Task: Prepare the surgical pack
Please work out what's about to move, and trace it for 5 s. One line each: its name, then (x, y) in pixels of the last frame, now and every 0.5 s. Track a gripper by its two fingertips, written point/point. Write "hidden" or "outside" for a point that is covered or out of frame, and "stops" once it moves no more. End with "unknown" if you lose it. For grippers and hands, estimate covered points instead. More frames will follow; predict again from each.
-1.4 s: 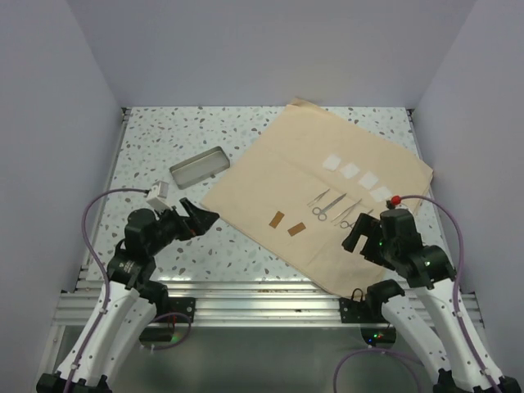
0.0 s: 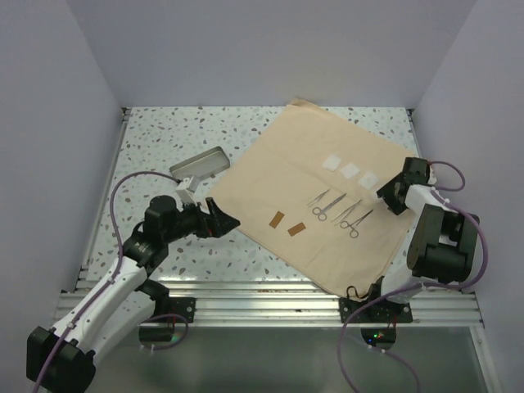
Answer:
white gauze square: (381, 194) (380, 194) (379, 194) (378, 188) (374, 177) (367, 167) (364, 172) (365, 177) stops
robot's right gripper: (380, 197)/(389, 207) (381, 192)/(389, 200) (384, 190)/(388, 194) (387, 188)/(387, 188) (375, 179)/(375, 179) (373, 164)/(373, 164) (369, 171)/(369, 171) (371, 177)/(371, 177) (374, 174)/(374, 174) (372, 175)/(374, 177) (374, 177)/(378, 182)

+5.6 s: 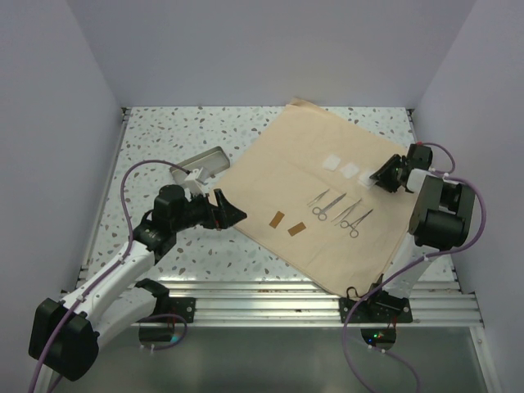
white gauze square: (367, 179) (367, 178) (349, 176) (322, 185) (293, 214) (284, 223) (281, 223) (269, 208) (223, 152) (216, 157) (213, 159)
white gauze square: (368, 180) (368, 179) (351, 179) (323, 188) (295, 217) (285, 225) (282, 226) (270, 210) (224, 154) (217, 158) (213, 161)
robot's left gripper: (228, 213)/(245, 214) (229, 214)/(246, 215) (233, 211)/(250, 212) (242, 210)/(250, 218) (263, 221)/(266, 235) (276, 224)/(281, 238) (282, 224)/(285, 231) (271, 213)/(271, 213) (227, 154)/(227, 154) (215, 161)/(215, 161) (215, 161)/(215, 161)
robot's right gripper: (371, 177)/(376, 182) (373, 177)/(375, 179) (357, 177)/(357, 177) (334, 178)/(334, 178) (299, 212)/(299, 212) (289, 221)/(289, 221) (286, 221)/(286, 221) (290, 211)/(301, 208) (297, 207)/(313, 205) stops

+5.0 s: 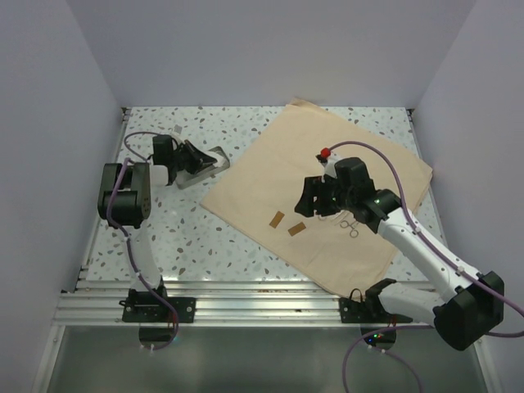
white gauze square: hidden hidden hidden hidden (350, 170) (350, 170) (350, 170) (348, 169) (341, 162) (331, 148) (326, 156)
robot's left gripper: (215, 160)/(215, 160) (212, 163)/(216, 158) (205, 170)/(213, 160) (196, 168)/(208, 159) (210, 192)/(223, 189) (216, 195)/(228, 194) stops
robot's right gripper: (296, 209)/(311, 206) (293, 209)/(308, 206) (293, 209)/(308, 207) (305, 193)/(319, 194) (350, 179)/(359, 185) (351, 166)/(361, 174) (352, 164)/(360, 170) (355, 169)/(356, 169) (347, 159)/(347, 159) (333, 143)/(333, 143) (328, 151)/(328, 151)

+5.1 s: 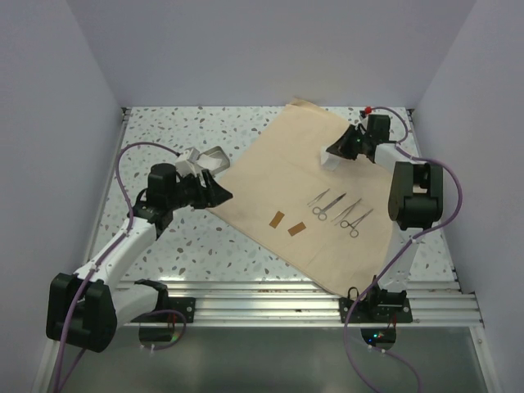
white gauze square: (326, 156) (326, 158) (327, 160) (329, 161) (329, 162) (330, 162) (330, 162) (330, 162) (329, 165) (305, 166) (277, 207)
white gauze square: (332, 162) (332, 162) (332, 162) (332, 162) (332, 162) (332, 162) (332, 162) (331, 163) (329, 166) (305, 167) (278, 208)
robot's left gripper: (219, 195)/(231, 195) (219, 196)/(231, 195) (220, 196)/(232, 196) (221, 197)/(233, 196) (221, 197)/(233, 196) (219, 195)/(231, 194) (219, 196)/(231, 195) (219, 196)/(231, 195) (222, 198)/(235, 197) (226, 192)/(237, 198) (240, 207)/(243, 225)
robot's right gripper: (328, 151)/(328, 151) (329, 153)/(329, 153) (332, 156)/(332, 156) (335, 156)/(335, 156) (333, 158)/(337, 160) (334, 155)/(343, 161) (334, 156)/(343, 161) (333, 158)/(339, 161) (335, 163)/(335, 163) (308, 160)/(308, 160) (280, 202)/(280, 202)

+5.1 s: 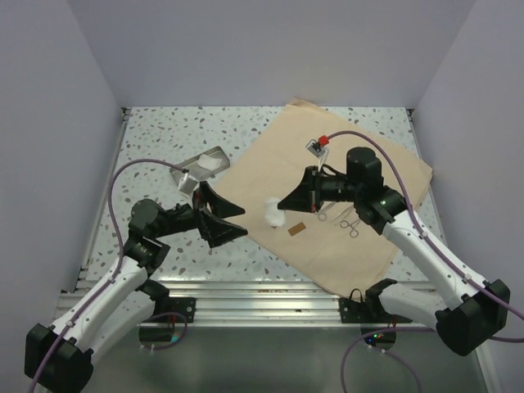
white gauze square: (274, 211) (269, 224) (267, 226) (268, 226) (242, 183) (217, 161) (212, 153) (211, 154) (210, 157) (210, 161) (209, 163)
white gauze square: (275, 213) (270, 226) (268, 227) (269, 227) (243, 184) (218, 163) (212, 154) (212, 155) (211, 158) (210, 162) (209, 164)
robot's left gripper: (244, 210)/(247, 229) (260, 213)/(264, 229) (264, 215)/(265, 228) (268, 224)/(268, 225) (241, 181)/(241, 181) (212, 156)/(212, 156) (210, 150)/(210, 150) (208, 147)/(208, 147) (206, 152)/(206, 152) (207, 158)/(207, 158) (207, 162)/(209, 160)
robot's right gripper: (279, 205)/(279, 205) (273, 218)/(273, 218) (270, 220)/(270, 220) (271, 219)/(271, 219) (288, 197)/(307, 192) (295, 205)/(314, 202) (294, 201)/(312, 200) (293, 201)/(310, 199) stops

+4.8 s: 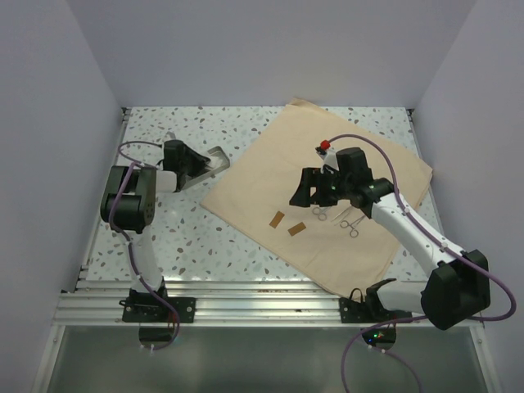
robot's left gripper: (207, 161)/(208, 159) (206, 164)/(212, 157) (200, 165)/(210, 156) (196, 149)/(202, 146) (207, 161)/(207, 161) (216, 157)/(216, 157) (205, 157)/(216, 152) (209, 172)/(222, 169) (223, 208)/(234, 205) stops
robot's right gripper: (291, 202)/(308, 201) (290, 202)/(307, 201) (290, 203)/(307, 202) (290, 203)/(306, 202) (290, 203)/(306, 202) (289, 204)/(306, 202) (290, 208)/(308, 207) (298, 236)/(312, 237) (295, 214)/(308, 221) (301, 224)/(311, 231) (297, 223)/(307, 230)

